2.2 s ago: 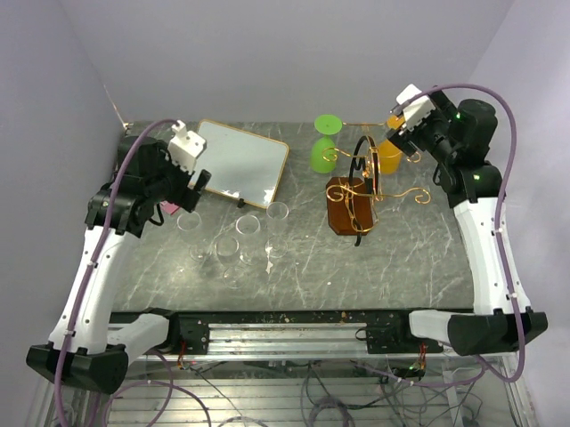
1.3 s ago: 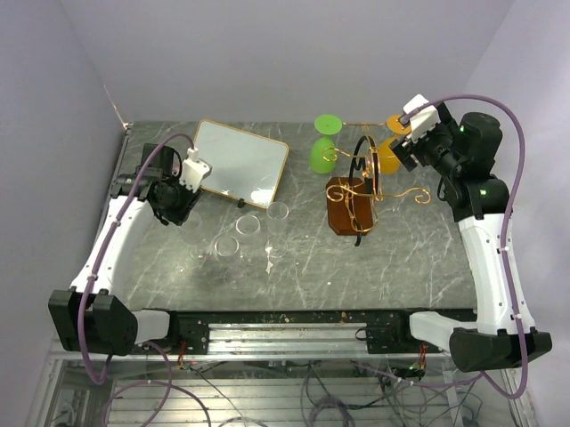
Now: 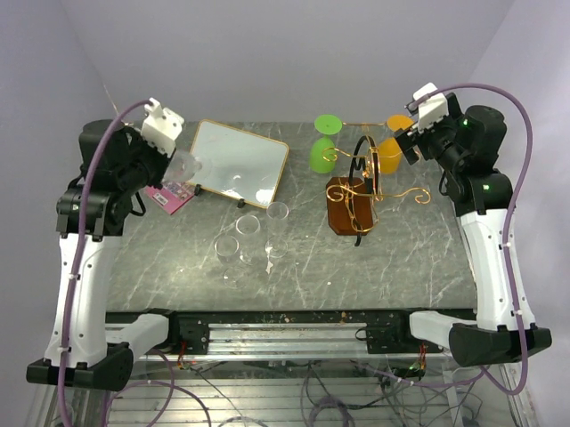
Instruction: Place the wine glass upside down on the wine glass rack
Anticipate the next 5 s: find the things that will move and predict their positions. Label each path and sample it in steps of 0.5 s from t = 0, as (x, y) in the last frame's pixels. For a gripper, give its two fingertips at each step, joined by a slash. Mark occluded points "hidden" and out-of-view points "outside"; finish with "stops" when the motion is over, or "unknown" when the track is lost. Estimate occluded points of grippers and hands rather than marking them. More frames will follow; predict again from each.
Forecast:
clear wine glass: (183, 166) (219, 127) (249, 101) (254, 104) (256, 108) (272, 115) (289, 121) (299, 145) (301, 162) (308, 172) (316, 181)
robot's left gripper: (167, 157)/(167, 157) (196, 106)/(196, 106) (216, 99)/(216, 99) (222, 102)/(222, 102) (225, 105)/(225, 105) (223, 109)/(234, 115) (203, 116)/(229, 132) (193, 125)/(222, 143) (192, 136)/(220, 155) stops
robot's right gripper: (403, 136)/(434, 115) (378, 124)/(404, 104) (312, 132)/(326, 117) (292, 119)/(301, 109) (294, 108)/(296, 107) (302, 107)/(303, 107) (330, 108)/(332, 107) (340, 122)/(341, 120) (336, 132)/(337, 131) (336, 137)/(337, 136) (344, 151)/(345, 149)

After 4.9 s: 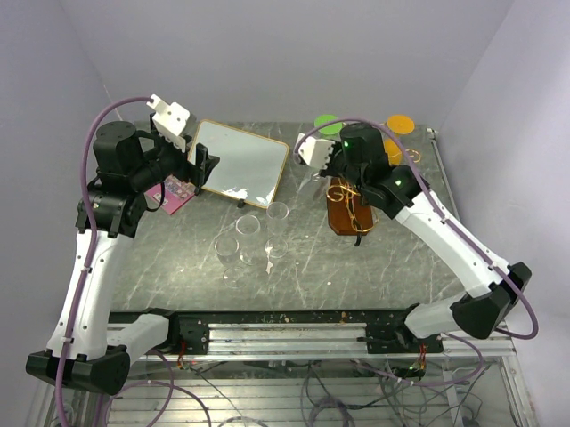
clear wine glass: (314, 181) (329, 181) (331, 179) (325, 178) (321, 179) (318, 182) (316, 184) (314, 186) (316, 187) (320, 188) (325, 186)
green wine glass: (325, 145) (325, 145) (325, 145) (325, 145) (323, 146) (320, 148) (317, 149) stops
orange wine glass: (393, 146) (393, 146) (393, 146) (393, 146) (391, 145) (388, 144) (385, 142) stops
robot's right gripper: (341, 149)/(342, 148) (354, 148)/(354, 147) (348, 145)/(348, 144) (344, 143)/(344, 142) (337, 144)/(337, 142) (334, 150)/(334, 148) (332, 156)/(332, 154) (329, 158)/(329, 156) (328, 161)/(328, 160) (330, 163)/(331, 160) (332, 168)/(332, 163)

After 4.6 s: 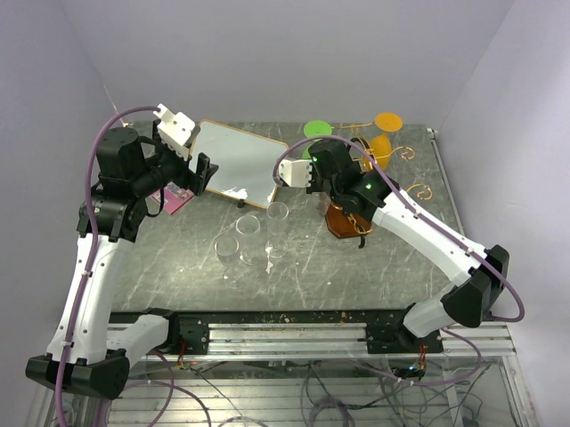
clear champagne flute: (229, 260) (229, 260) (229, 260) (229, 260) (229, 260) (229, 260) (229, 260) (229, 260) (229, 260) (221, 248) (207, 226)
robot's left gripper: (192, 145)/(218, 166) (192, 145)/(218, 167) (190, 148)/(216, 169) (189, 148)/(215, 170) (189, 148)/(215, 170) (212, 176)/(230, 196) (224, 221)/(230, 242) (225, 230)/(229, 247) (230, 235)/(232, 247) (228, 245)/(228, 245) (204, 231)/(204, 231)
robot's right gripper: (331, 164)/(331, 161) (332, 170)/(332, 162) (334, 176)/(336, 155) (336, 174)/(340, 149) (344, 155)/(357, 131) (381, 142)/(405, 120) (381, 146)/(405, 124) (378, 148)/(403, 125) (379, 150)/(403, 127) (378, 151)/(402, 128) (370, 146)/(393, 122)

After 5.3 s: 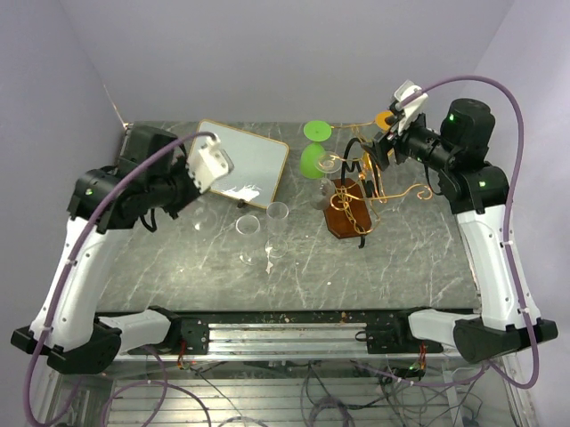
clear champagne flute: (199, 214) (212, 146) (246, 129) (258, 131) (266, 133) (280, 124) (305, 118) (324, 173) (340, 217) (344, 225) (343, 224)
robot's left gripper: (191, 196)/(191, 196) (186, 132)/(186, 132) (219, 120)/(219, 120) (227, 123)/(227, 123) (233, 128)/(235, 130) (227, 129)/(244, 149) (186, 128)/(217, 154) (166, 132)/(200, 155) (168, 139)/(202, 162) stops
robot's right gripper: (362, 143)/(384, 120) (313, 141)/(328, 119) (290, 138)/(303, 124) (292, 131)/(297, 128) (304, 125)/(305, 125) (326, 116)/(327, 115) (354, 103)/(355, 103) (370, 129)/(371, 127) (373, 173)/(374, 171) (371, 179)/(372, 178) (363, 184)/(363, 183)

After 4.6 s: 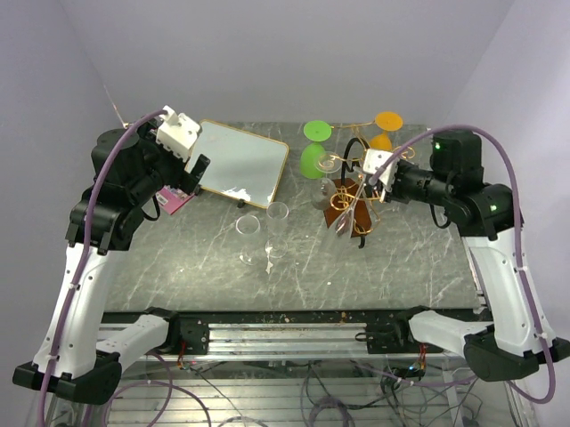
clear champagne flute: (344, 224) (343, 224) (339, 222) (334, 221) (327, 227) (327, 231) (335, 229) stops
robot's left gripper: (169, 138)/(202, 162) (170, 138)/(202, 163) (169, 138)/(202, 163) (171, 138)/(203, 164) (173, 140)/(205, 166) (176, 144)/(206, 169) (178, 146)/(208, 172) (181, 148)/(210, 174) (185, 152)/(212, 178) (187, 154)/(213, 181) (195, 161)/(219, 187)
robot's right gripper: (369, 179)/(370, 177) (361, 186)/(362, 184) (354, 182)/(355, 180) (345, 183)/(345, 181) (340, 188)/(341, 186) (341, 189)/(341, 187) (348, 187)/(348, 186) (349, 193)/(349, 191) (348, 201)/(348, 197) (348, 207)/(348, 200) (348, 209)/(348, 199)

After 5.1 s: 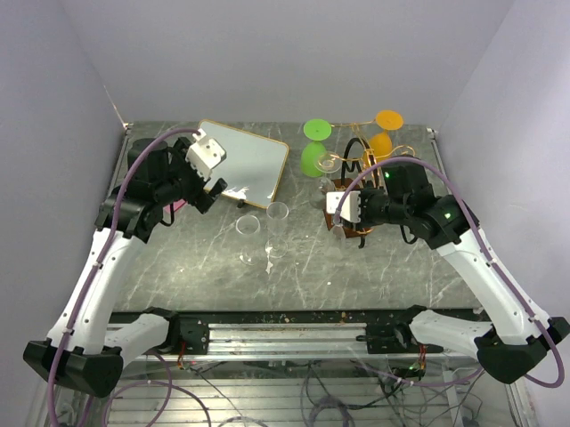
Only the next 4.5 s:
clear wine glass: (249, 239) (249, 239) (249, 239) (249, 239) (249, 239) (230, 220) (220, 185) (247, 144) (272, 147) (274, 148)
robot's left gripper: (198, 163)/(221, 189) (216, 171)/(237, 194) (236, 175)/(254, 193) (243, 195)/(254, 213) (247, 217)/(251, 225) (226, 225)/(226, 226) (205, 170)/(205, 170) (233, 130)/(234, 130) (252, 135)/(252, 135) (254, 135)/(254, 136)
robot's right gripper: (348, 210)/(348, 199) (350, 216)/(350, 195) (360, 217)/(362, 189) (366, 216)/(370, 189) (367, 216)/(371, 188) (369, 211)/(374, 183) (363, 174)/(378, 147) (328, 139)/(345, 123) (308, 145)/(318, 137) (306, 144)/(306, 144)

